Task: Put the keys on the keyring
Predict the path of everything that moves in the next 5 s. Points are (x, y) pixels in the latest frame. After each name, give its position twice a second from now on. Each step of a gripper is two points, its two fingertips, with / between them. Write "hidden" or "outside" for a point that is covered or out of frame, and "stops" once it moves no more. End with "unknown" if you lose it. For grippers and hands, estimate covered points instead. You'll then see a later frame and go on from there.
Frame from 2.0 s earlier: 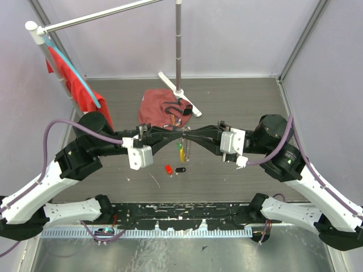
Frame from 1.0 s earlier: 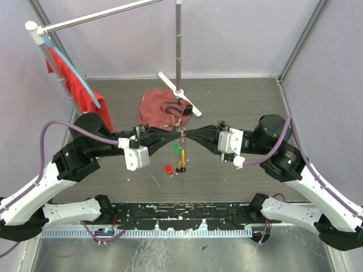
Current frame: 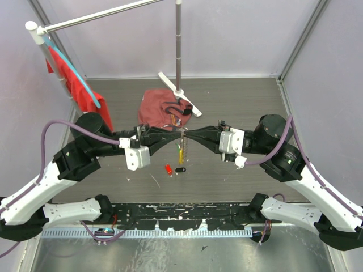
metal keyring with yellow grip: (183, 146) (183, 147) (183, 147) (183, 147) (183, 146) (186, 145) (175, 143) (164, 147) (164, 147) (161, 148) (159, 147)
key with green tag: (179, 145) (179, 146) (180, 148) (179, 147) (179, 147) (182, 145) (172, 146) (161, 147) (159, 146) (158, 148) (158, 149)
robot's left gripper: (182, 134)/(182, 134) (182, 131)/(182, 136) (183, 132)/(183, 136) (183, 133)/(184, 135) (185, 134)/(185, 134) (183, 130)/(183, 130) (173, 131)/(173, 131) (162, 135)/(162, 135) (158, 135)/(158, 135) stops
robot's right gripper: (184, 133)/(184, 133) (184, 133)/(184, 133) (183, 134)/(183, 134) (184, 134)/(184, 134) (184, 134)/(185, 132) (192, 134)/(195, 120) (211, 98)/(219, 93) (199, 116)/(206, 114) (181, 159)/(186, 158) (176, 170)/(181, 169) (173, 169)/(177, 168)

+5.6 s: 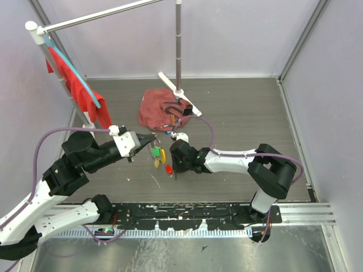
metal keyring with yellow grip: (158, 148) (159, 149) (159, 149) (163, 149) (171, 152) (174, 153) (175, 152) (176, 149) (181, 143) stops
key with green tag: (156, 150) (157, 151) (157, 151) (161, 152) (168, 153) (171, 154) (172, 152) (173, 148) (177, 141) (176, 143) (175, 144)
key with black tag: (180, 171) (180, 171) (178, 162) (182, 155) (185, 145) (189, 142) (192, 141) (189, 137) (189, 137) (187, 135) (186, 133)
robot's left gripper: (156, 136)/(156, 136) (156, 137)/(156, 137) (155, 137)/(155, 137) (162, 137)/(162, 137) (170, 141)/(170, 141) (173, 141)/(173, 141) (175, 139)/(175, 139) (176, 137)/(176, 137) (179, 131)/(179, 131) (180, 127)/(180, 127) (180, 127)/(180, 127)
robot's right gripper: (174, 168)/(178, 167) (175, 169)/(178, 169) (177, 169)/(177, 169) (184, 144)/(184, 144) (192, 125)/(192, 125) (188, 139)/(188, 139) (193, 138)/(193, 138) (190, 134)/(190, 134) (189, 132)/(189, 132) (188, 131)/(188, 131) (187, 129)/(187, 129)

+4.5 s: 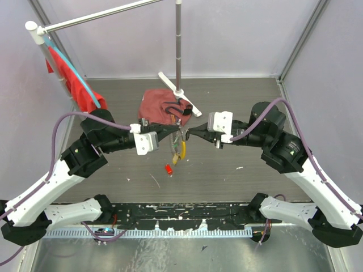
metal keyring with yellow grip: (179, 142) (179, 142) (181, 141) (180, 142) (181, 141) (181, 142) (179, 145) (182, 145) (184, 146) (183, 150) (185, 151)
key with green tag: (176, 143) (175, 144) (177, 139) (177, 142) (177, 141) (177, 142) (175, 145) (178, 145) (180, 146) (179, 149) (180, 151)
key with black tag: (187, 134) (185, 133) (185, 134) (184, 133) (185, 133) (185, 133) (184, 136) (183, 138) (187, 138) (188, 142) (188, 145)
robot's left gripper: (180, 127)/(180, 127) (180, 127)/(180, 127) (181, 128)/(181, 128) (181, 128)/(181, 128) (181, 128)/(181, 128) (179, 129)/(179, 129) (179, 131)/(179, 131) (179, 132)/(179, 132) (181, 133)/(181, 133) (182, 135)/(182, 135) (183, 139)/(183, 139)
robot's right gripper: (188, 130)/(188, 130) (186, 129)/(186, 129) (185, 128)/(185, 128) (185, 128)/(185, 128) (186, 127)/(186, 127) (187, 127)/(187, 127) (185, 130)/(185, 130) (186, 135)/(187, 125) (190, 134)/(191, 124) (188, 138)/(188, 131) (186, 139)/(186, 133)

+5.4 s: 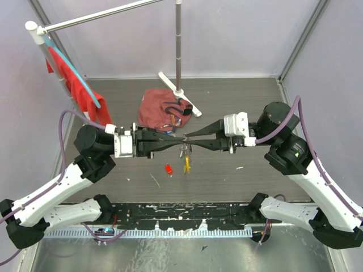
metal keyring with yellow grip: (186, 153) (185, 154) (187, 151) (188, 151) (187, 150) (187, 151) (185, 152) (182, 153) (179, 154) (180, 153) (176, 153)
key with green tag: (182, 153) (182, 155) (185, 153) (184, 153) (184, 151) (183, 150) (180, 151) (178, 153) (176, 155) (176, 156) (173, 156)
key with black tag: (190, 146) (189, 147) (192, 146) (192, 145) (192, 144) (191, 144) (188, 145) (185, 147) (183, 148) stops
robot's left gripper: (185, 140)/(185, 140) (185, 135)/(185, 145) (182, 134)/(182, 144) (187, 134)/(187, 142) (187, 137)/(187, 139) (186, 137)/(186, 137) (181, 136)/(181, 136) (175, 137)/(175, 137) (177, 141)/(177, 141) stops
robot's right gripper: (185, 141)/(185, 136) (186, 140)/(186, 140) (188, 138)/(188, 138) (187, 138)/(187, 138) (187, 138)/(187, 138) (187, 139)/(187, 132) (190, 136)/(191, 127) (185, 142)/(185, 132) (182, 144)/(182, 134) (182, 140)/(182, 140) (181, 141)/(181, 141)

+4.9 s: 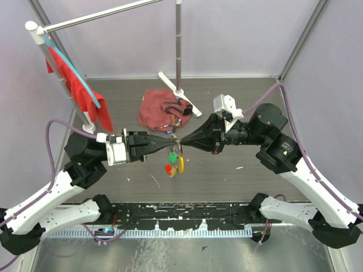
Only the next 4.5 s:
metal keyring with yellow grip: (176, 154) (177, 153) (177, 152) (178, 153) (180, 151) (185, 150) (189, 149) stops
key with green tag: (173, 156) (172, 153) (172, 153) (173, 154) (176, 152) (181, 152) (186, 151) stops
key with black tag: (181, 148) (181, 148) (181, 148) (181, 148) (185, 146) (189, 145) (193, 144) stops
robot's left gripper: (176, 141)/(176, 141) (177, 141)/(177, 141) (176, 140)/(176, 140) (177, 140)/(177, 140) (177, 135)/(178, 142) (175, 127)/(177, 140) (184, 131)/(186, 142) (188, 133)/(188, 141) (188, 135)/(189, 141) (188, 138)/(188, 138)
robot's right gripper: (181, 141)/(181, 141) (181, 144)/(181, 137) (181, 142)/(181, 133) (179, 141)/(179, 135) (180, 138)/(180, 138) (188, 135)/(188, 135) (190, 137)/(190, 137) stops

